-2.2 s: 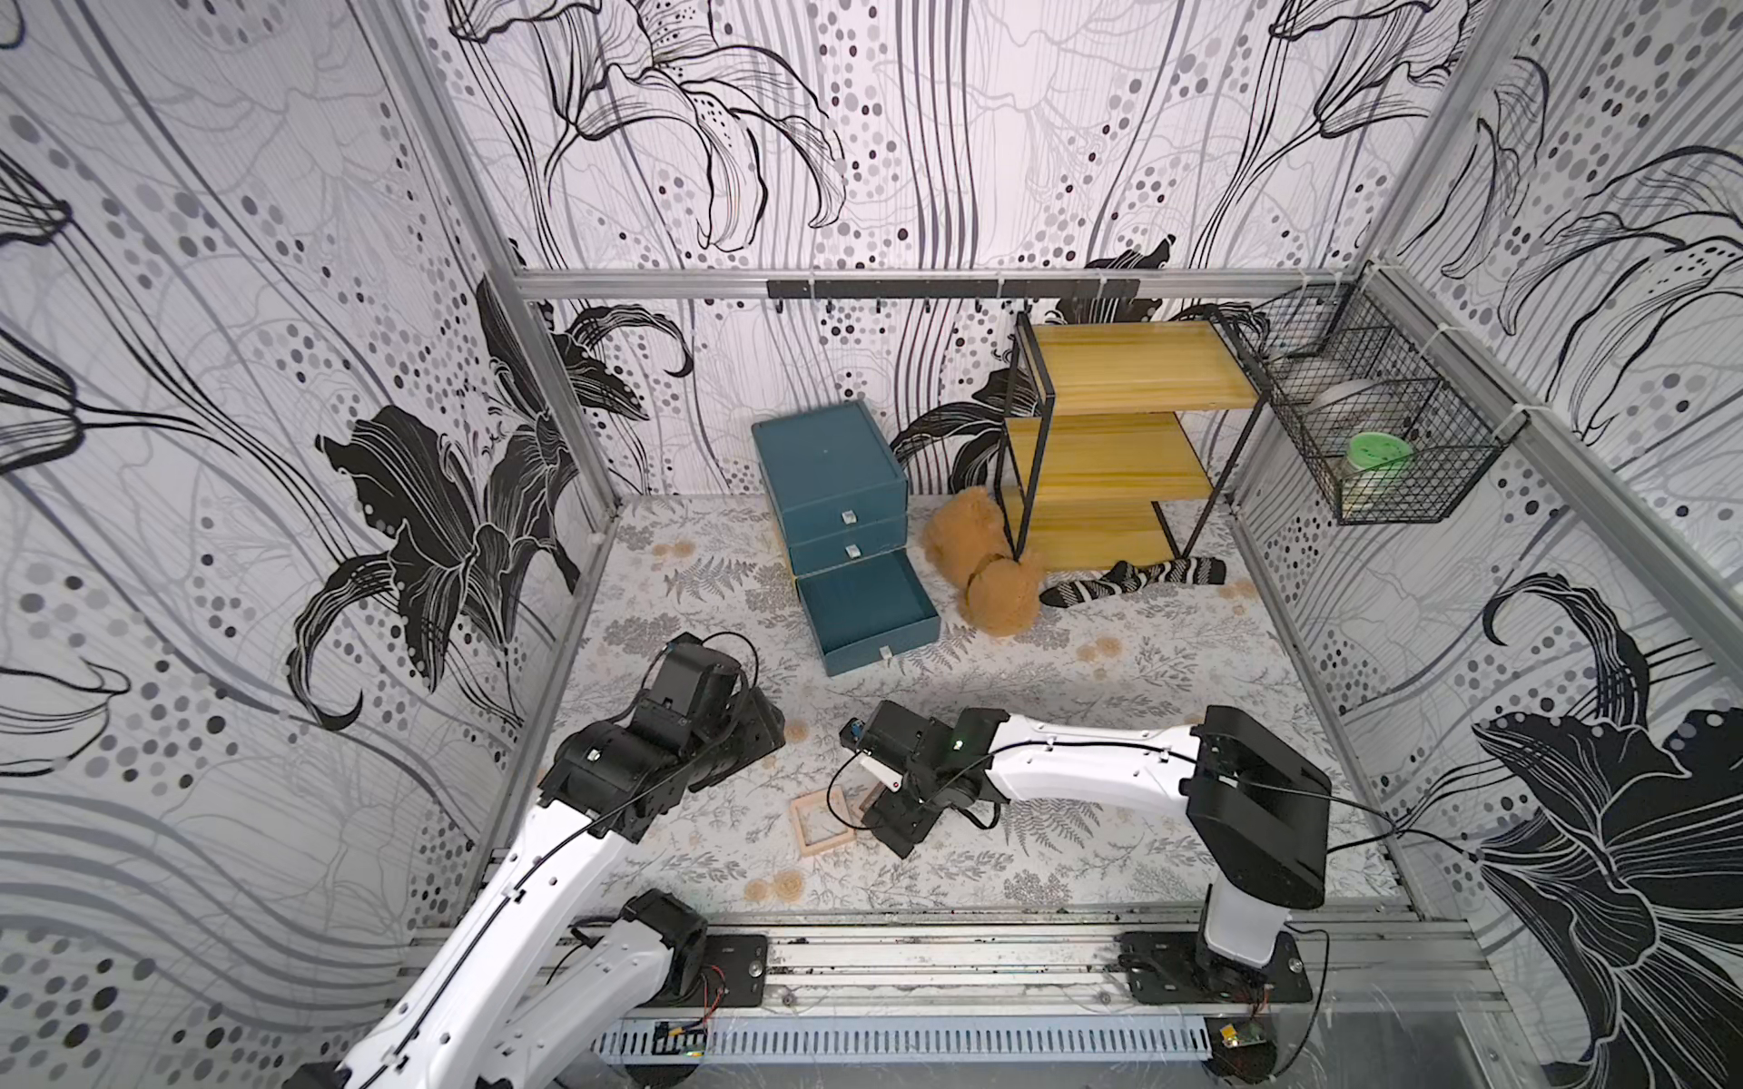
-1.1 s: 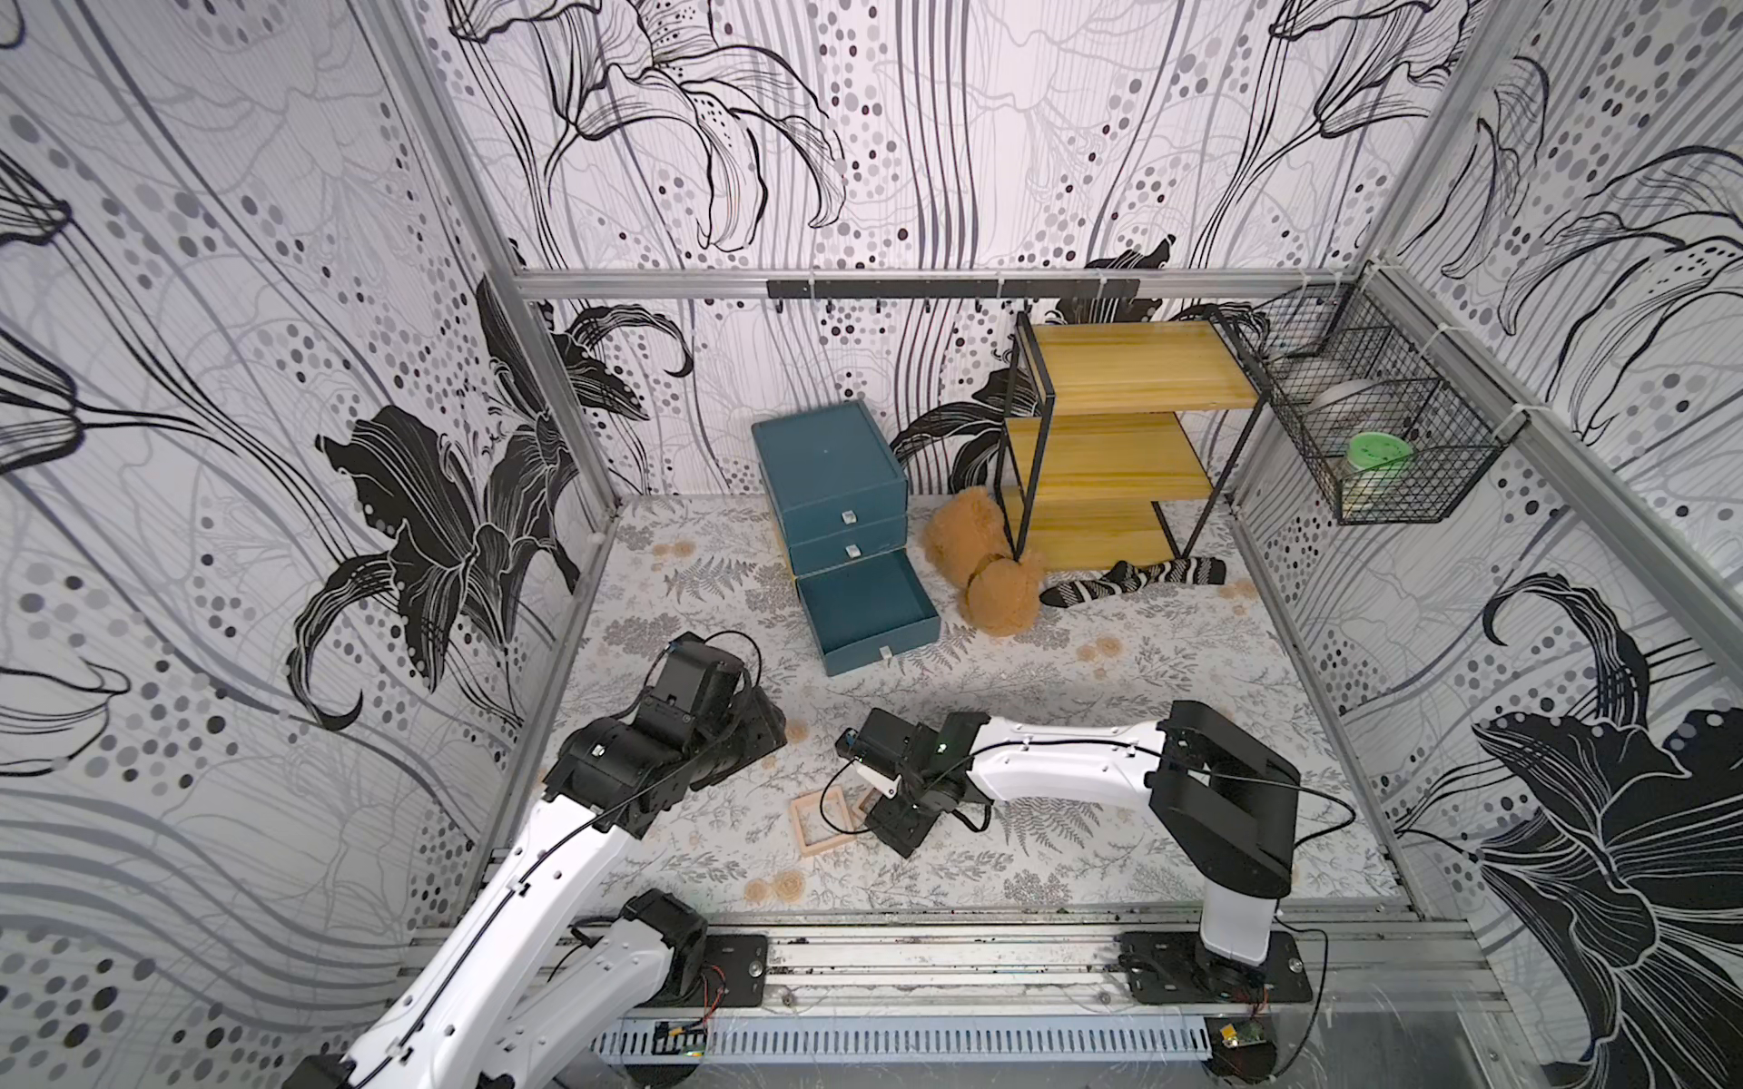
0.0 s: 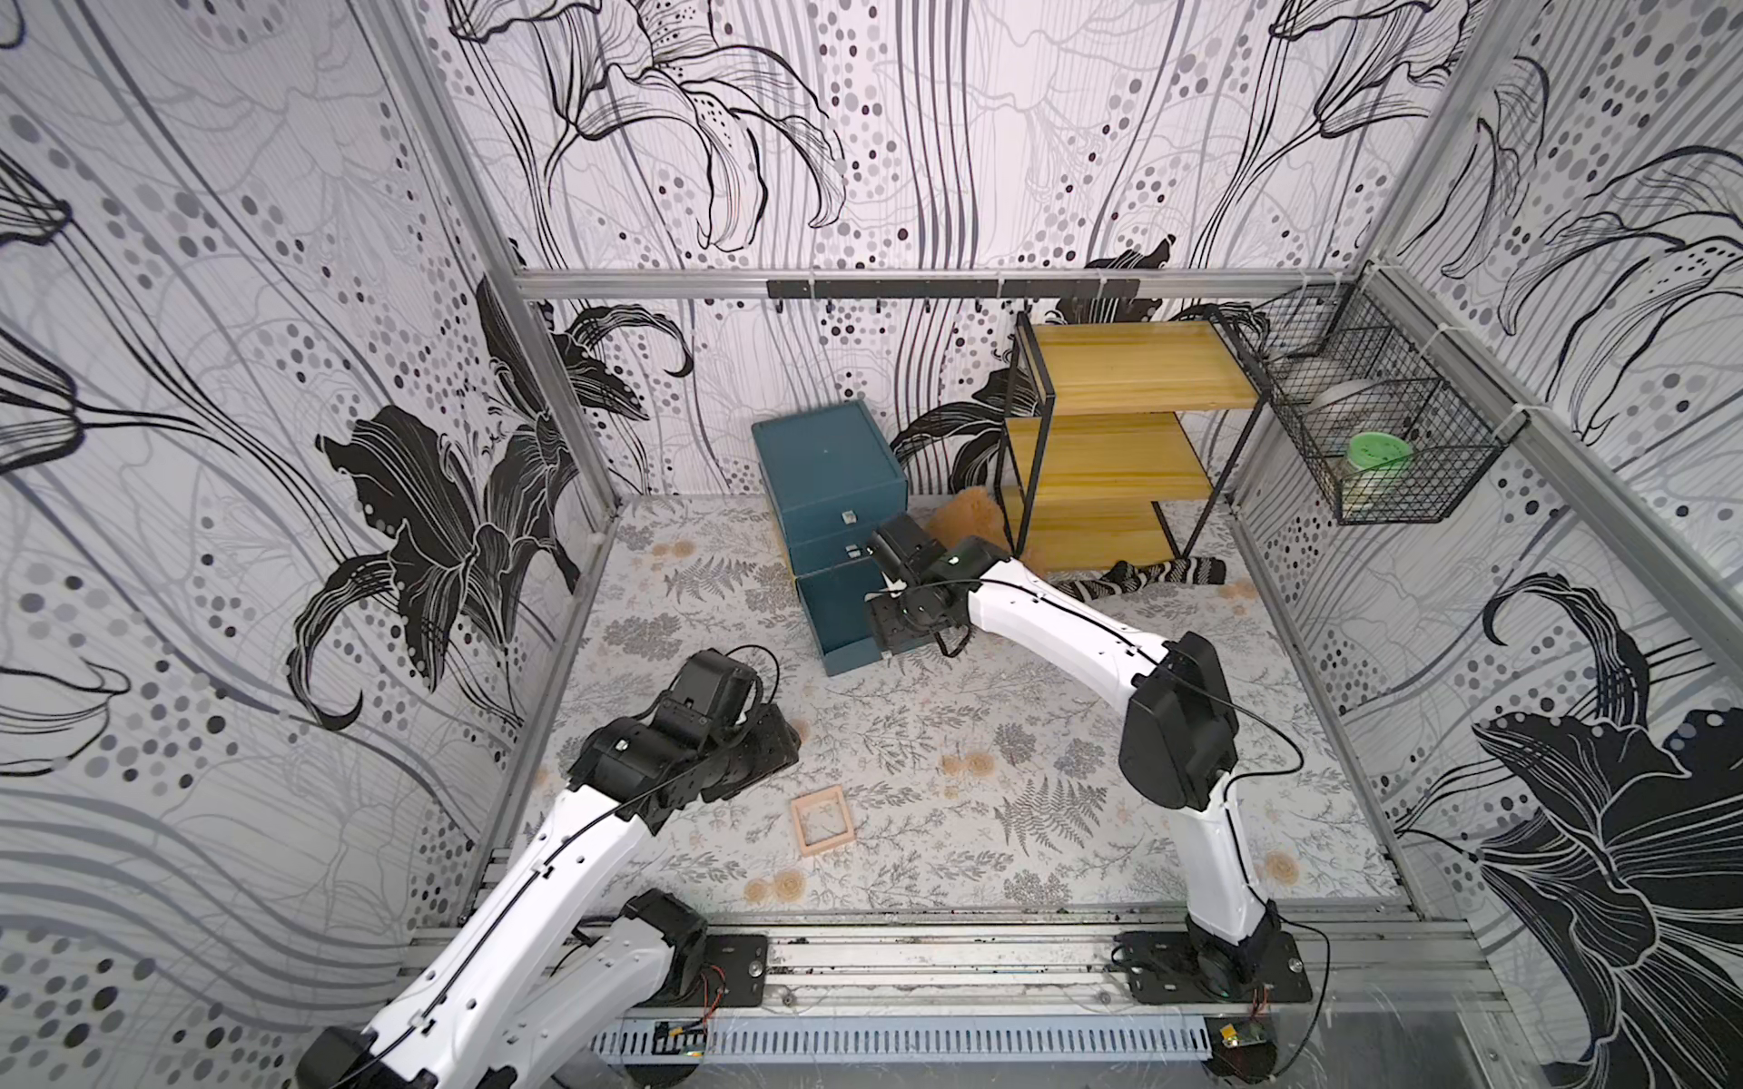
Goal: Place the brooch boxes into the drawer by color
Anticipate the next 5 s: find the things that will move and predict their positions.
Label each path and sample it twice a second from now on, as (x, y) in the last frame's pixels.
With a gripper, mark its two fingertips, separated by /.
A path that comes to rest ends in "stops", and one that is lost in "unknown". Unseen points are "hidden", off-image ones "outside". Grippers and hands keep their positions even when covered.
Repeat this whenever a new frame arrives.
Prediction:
robot's left gripper: (763, 758)/(797, 741) (766, 758)/(803, 741) (773, 777)/(816, 760) (781, 777)/(824, 760) (782, 778)/(828, 760) (787, 809)/(845, 784) (792, 830)/(856, 807) (784, 844)/(849, 821) (796, 842)/(851, 824) (793, 843)/(851, 825) (790, 832)/(855, 811)
robot's right gripper: (878, 632)/(923, 616) (881, 610)/(924, 598) (882, 616)/(924, 604) (881, 625)/(922, 613) (876, 622)/(919, 609) (879, 618)/(925, 606) (905, 612)/(956, 606) (914, 669)/(956, 668) stops

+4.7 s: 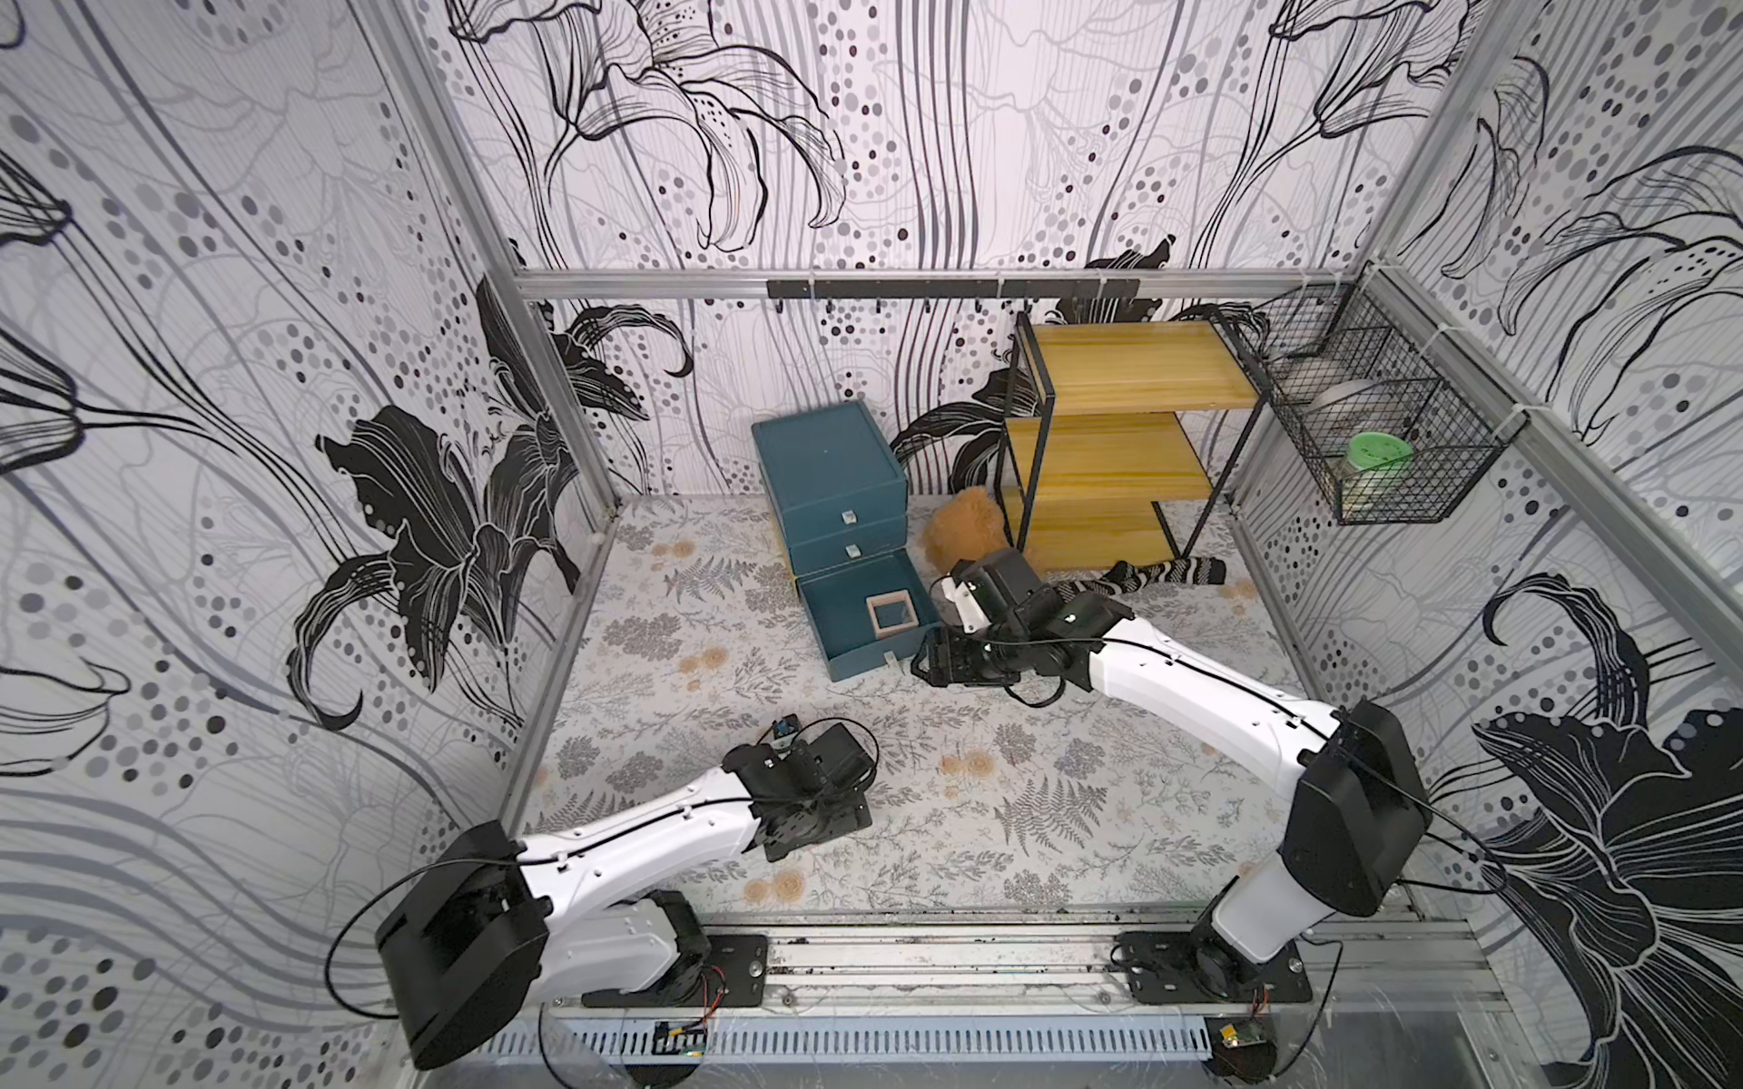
robot's left gripper: (796, 830)/(854, 810) (787, 837)/(854, 816) (795, 838)/(850, 822) (819, 802)/(869, 787) (838, 699)/(886, 684) (837, 635)/(881, 621) (830, 627)/(874, 614) stops
robot's right gripper: (911, 671)/(952, 672) (910, 670)/(952, 671) (910, 669)/(951, 671) (910, 665)/(950, 666) (918, 602)/(956, 608) (920, 545)/(957, 554) (908, 522)/(944, 532) (910, 505)/(947, 516) stops

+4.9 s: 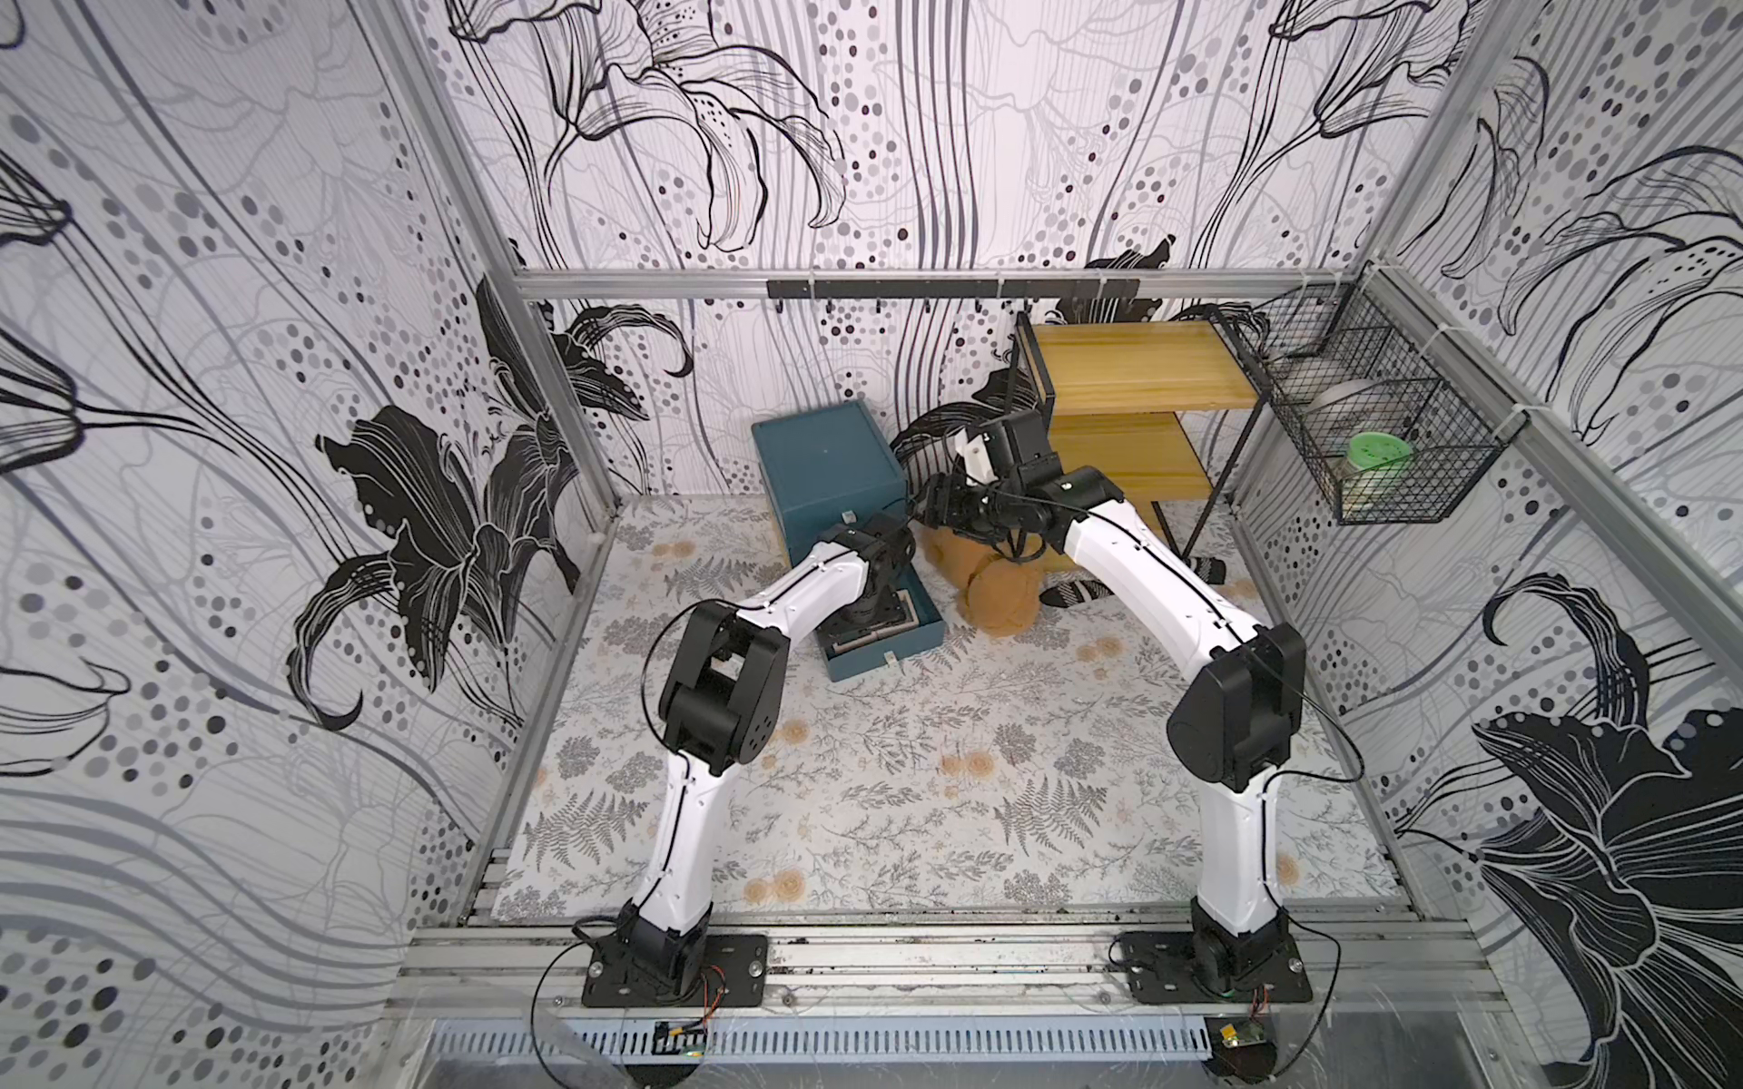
peach square brooch box: (890, 613) (890, 613) (890, 613) (890, 613) (890, 613) (890, 611) (883, 594) (874, 580) hidden hidden hidden
peach square brooch box: (847, 626) (847, 626) hidden (847, 626) (847, 626) (847, 625) (839, 607) (831, 591) hidden hidden hidden
teal drawer: (871, 615) (871, 615) (871, 615) (871, 615) (871, 615) (871, 614) (864, 597) (852, 569) (844, 551) stops
robot's left gripper: (822, 630)/(870, 616) (822, 609)/(867, 591) (838, 658)/(867, 633) (880, 694)/(898, 665) (882, 703)/(894, 673) (874, 688)/(879, 663) (860, 654)/(862, 636) (852, 619)/(852, 598) (849, 587)/(847, 565) (849, 589)/(846, 566) (835, 577)/(835, 549)
robot's right gripper: (908, 508)/(945, 520) (907, 479)/(942, 495) (901, 472)/(933, 493) (893, 470)/(922, 494) (892, 471)/(919, 496) (892, 472)/(918, 495) (892, 472)/(916, 494) (892, 473)/(916, 494) (890, 474)/(915, 495) (891, 473)/(916, 494) (902, 447)/(941, 474)

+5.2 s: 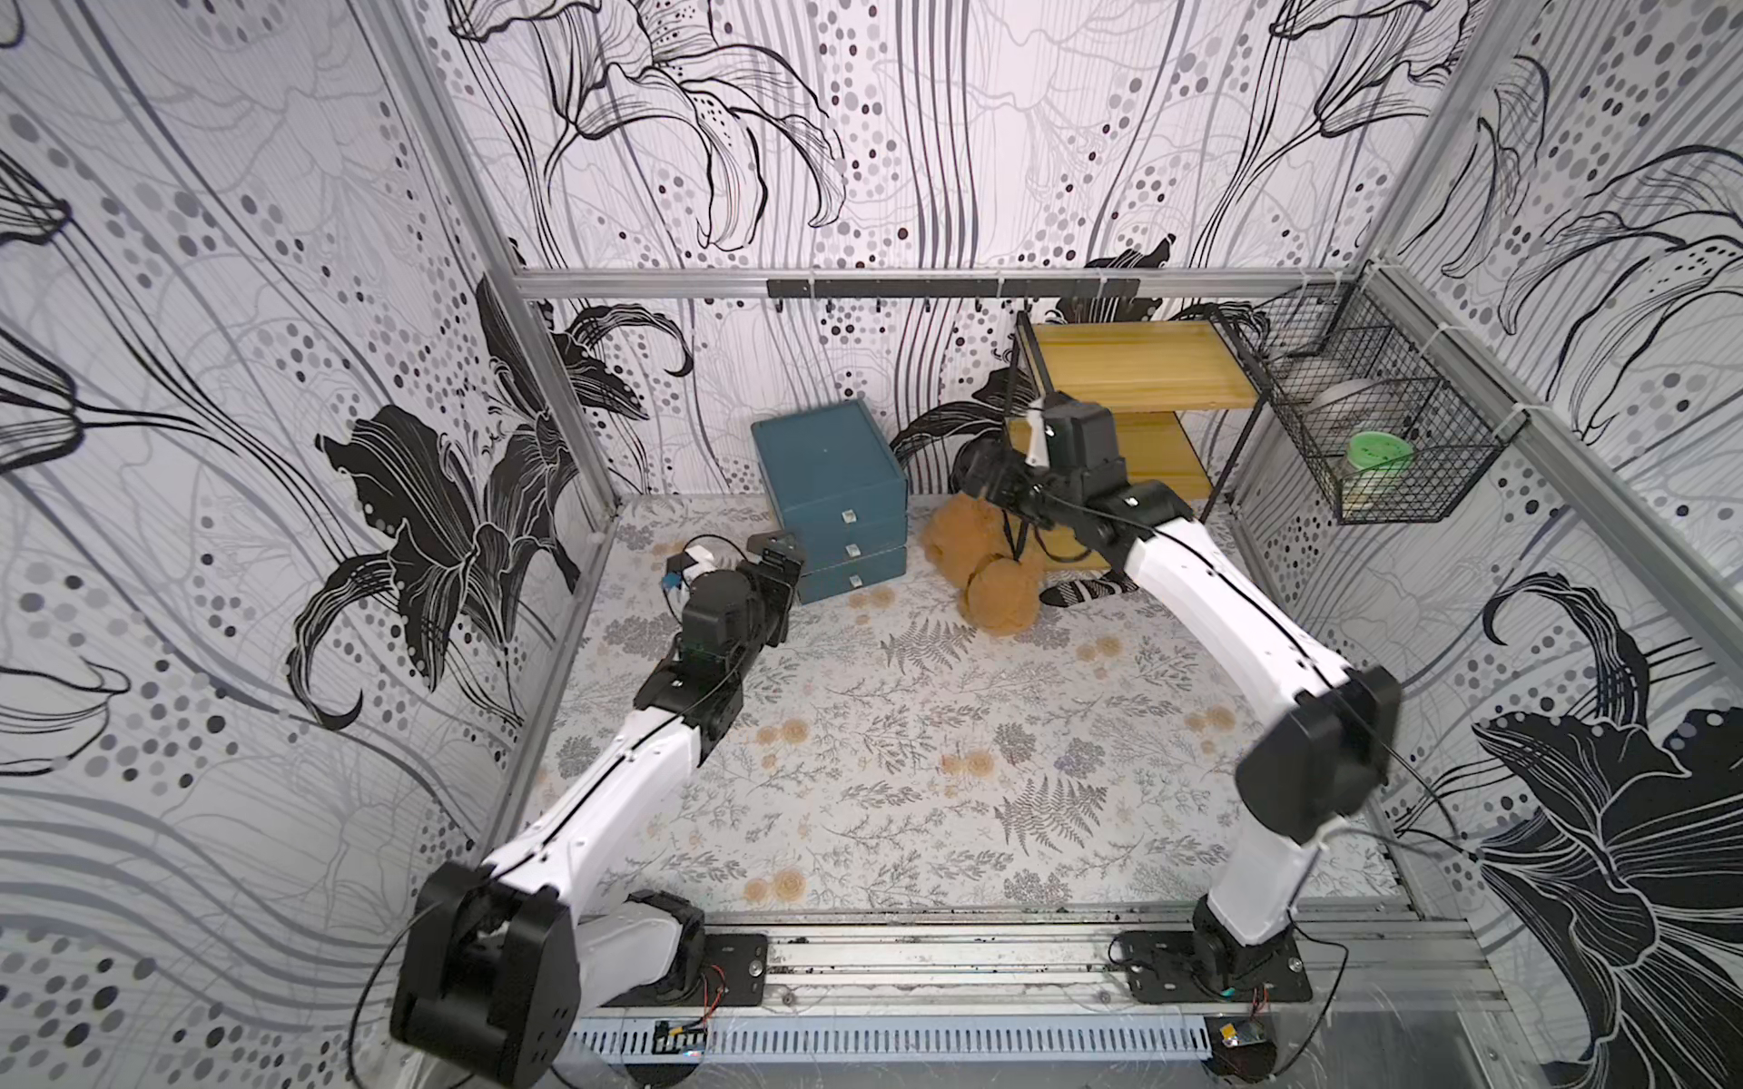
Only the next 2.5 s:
robot's left gripper: (782, 583)/(795, 530) (652, 643)/(719, 610) (641, 673)/(710, 651) (664, 652)/(729, 636) stops
robot's right gripper: (958, 466)/(1009, 491) (1152, 618)/(1220, 646) (1149, 660)/(1219, 672) (1133, 662)/(1200, 669) (1140, 658)/(1204, 664) (1141, 647)/(1205, 652)

